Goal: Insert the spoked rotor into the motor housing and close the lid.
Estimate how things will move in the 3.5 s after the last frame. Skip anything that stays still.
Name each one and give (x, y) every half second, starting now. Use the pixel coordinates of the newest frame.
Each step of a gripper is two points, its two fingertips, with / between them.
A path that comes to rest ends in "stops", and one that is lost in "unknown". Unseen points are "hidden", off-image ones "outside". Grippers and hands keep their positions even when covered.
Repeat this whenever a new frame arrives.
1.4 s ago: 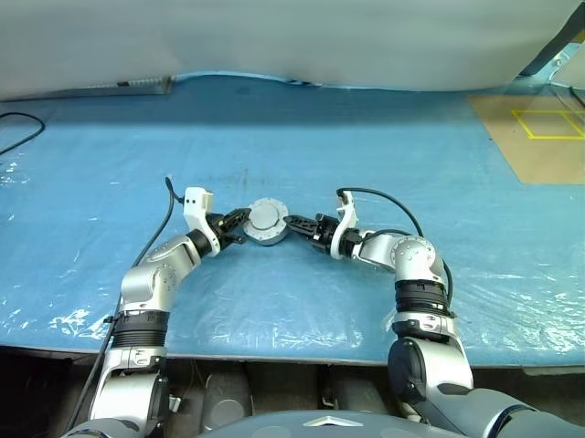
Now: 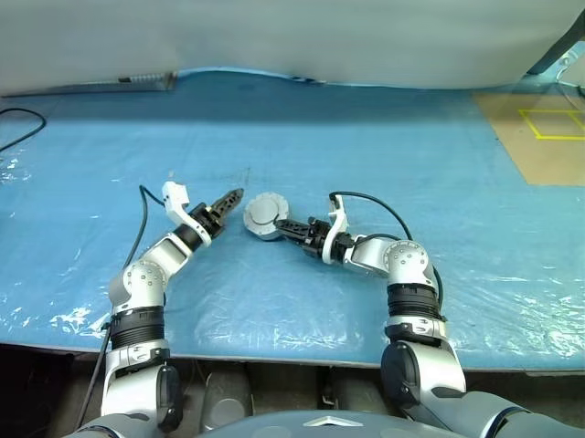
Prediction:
round silver motor housing: (267, 216) (262, 209) (255, 202) (251, 194) (239, 190) (231, 172) (225, 176) (214, 184)
left gripper: (243, 189)/(240, 196) (243, 181)/(242, 195) (248, 178)/(249, 202) (250, 182)/(250, 199) (240, 176)/(240, 192) (233, 159)/(233, 173) (235, 164)/(230, 177) (228, 203)/(184, 196)
right gripper: (274, 222)/(277, 232) (271, 216)/(275, 225) (264, 210)/(270, 219) (261, 202)/(265, 211) (259, 204)/(262, 208) (271, 222)/(299, 200) (273, 231)/(300, 208) (282, 235)/(310, 216)

